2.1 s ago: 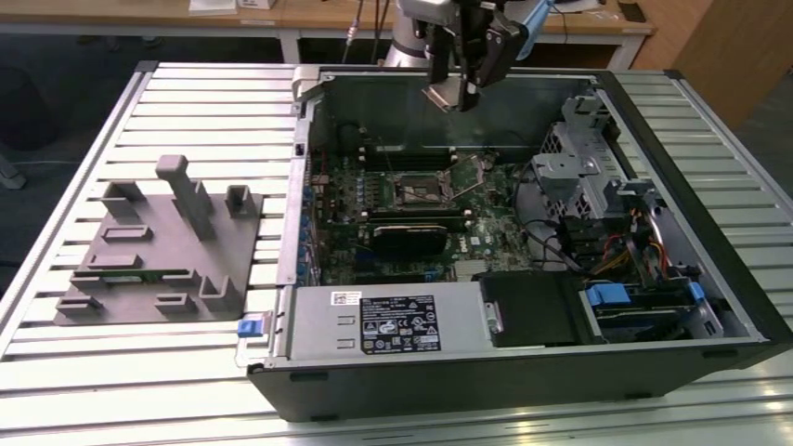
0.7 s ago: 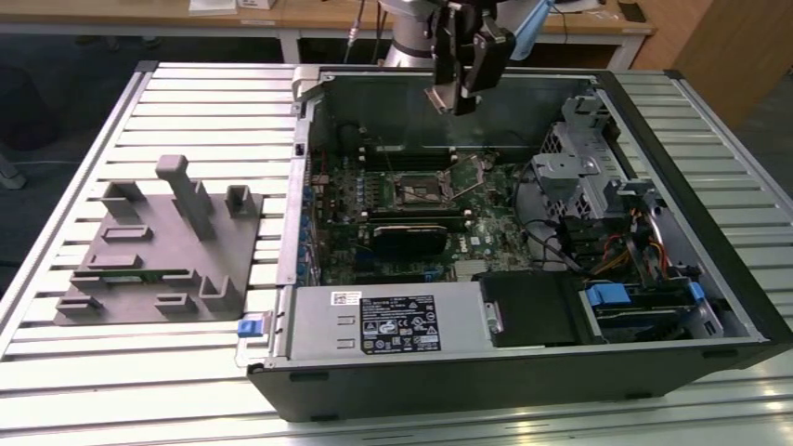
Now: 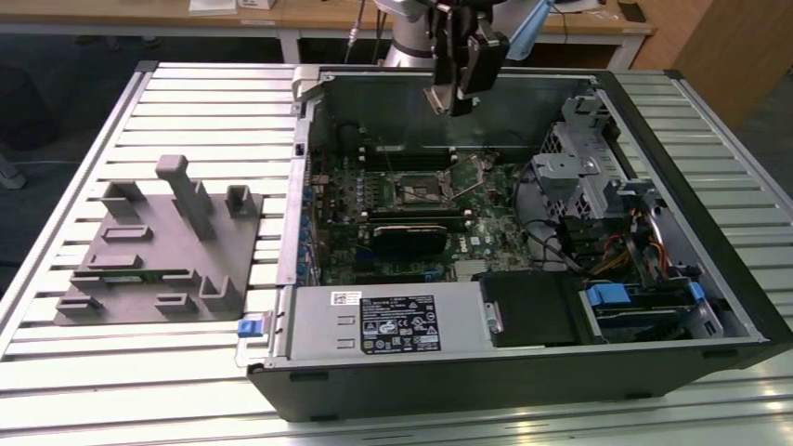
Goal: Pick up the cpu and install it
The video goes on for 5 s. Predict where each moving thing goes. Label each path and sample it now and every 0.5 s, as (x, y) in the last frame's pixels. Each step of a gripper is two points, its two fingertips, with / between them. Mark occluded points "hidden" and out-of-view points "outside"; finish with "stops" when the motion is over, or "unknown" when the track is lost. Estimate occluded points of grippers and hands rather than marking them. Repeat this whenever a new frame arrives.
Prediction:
square silver CPU: (446, 97) (444, 99) (442, 102) (441, 106) (440, 111) (438, 114) (437, 117) stops
gripper: (455, 131)/(441, 104) (450, 131)/(437, 105) (448, 136)/(438, 109) (445, 138)/(436, 112) (442, 141)/(434, 115) (440, 146)/(432, 120) (438, 148)/(430, 122) stops

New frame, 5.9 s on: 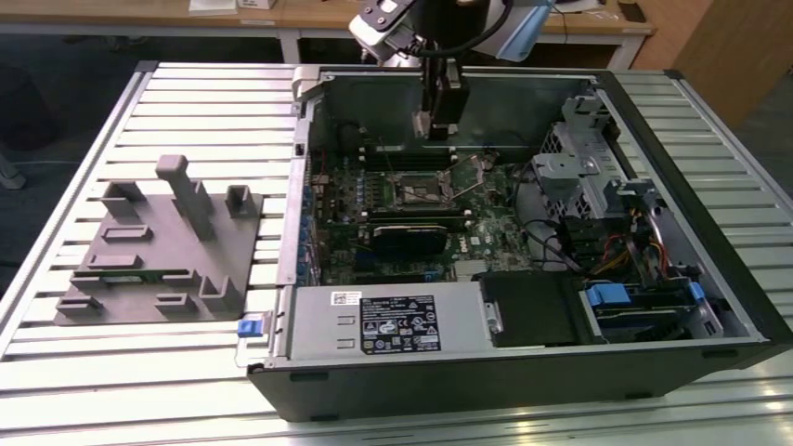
square silver CPU: (435, 124) (434, 126) (434, 127) (433, 129) (433, 131) (432, 134) (432, 138) (431, 141) (431, 144) stops
gripper: (434, 152)/(428, 127) (433, 153)/(427, 128) (432, 153)/(426, 128) (432, 152)/(426, 128) (431, 155)/(425, 131) (430, 158)/(425, 134) (429, 161)/(424, 138) (430, 164)/(425, 141) (431, 167)/(425, 144) (430, 171)/(425, 148) (429, 175)/(424, 152)

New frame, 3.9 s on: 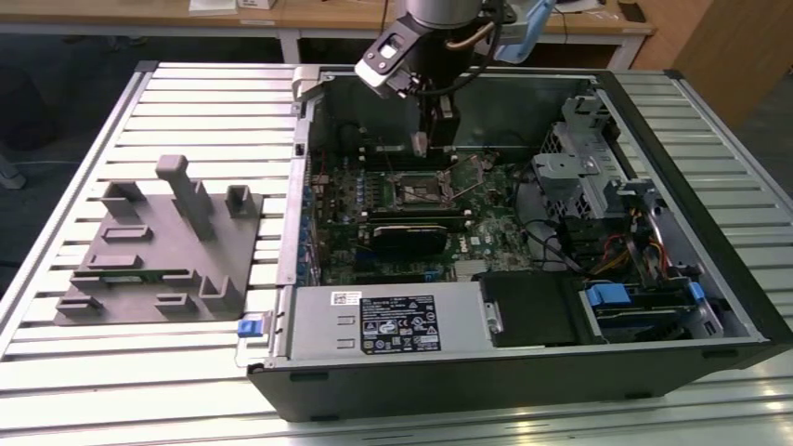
square silver CPU: (431, 144) (431, 146) (430, 149) (429, 152) (429, 154) (428, 158) (427, 162) (426, 165) (426, 168) stops
gripper: (431, 167)/(426, 143) (430, 170)/(425, 147) (429, 174)/(424, 151) (429, 176)/(424, 153) (428, 178)/(423, 155) (427, 181)/(422, 158) (426, 184)/(422, 161) (425, 187)/(421, 164) (424, 189)/(420, 166) stops

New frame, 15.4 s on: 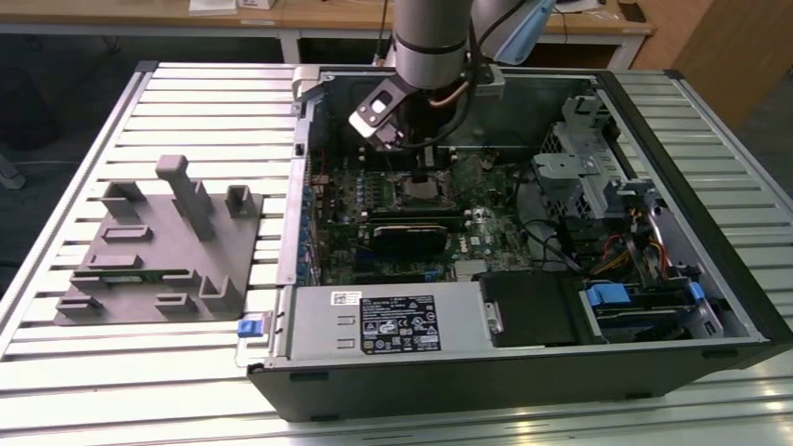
gripper: (419, 189)/(418, 185) (419, 186)/(419, 185) (419, 184)/(419, 184) (419, 182)/(419, 182) (419, 180)/(419, 179) (419, 176)/(419, 176) stops

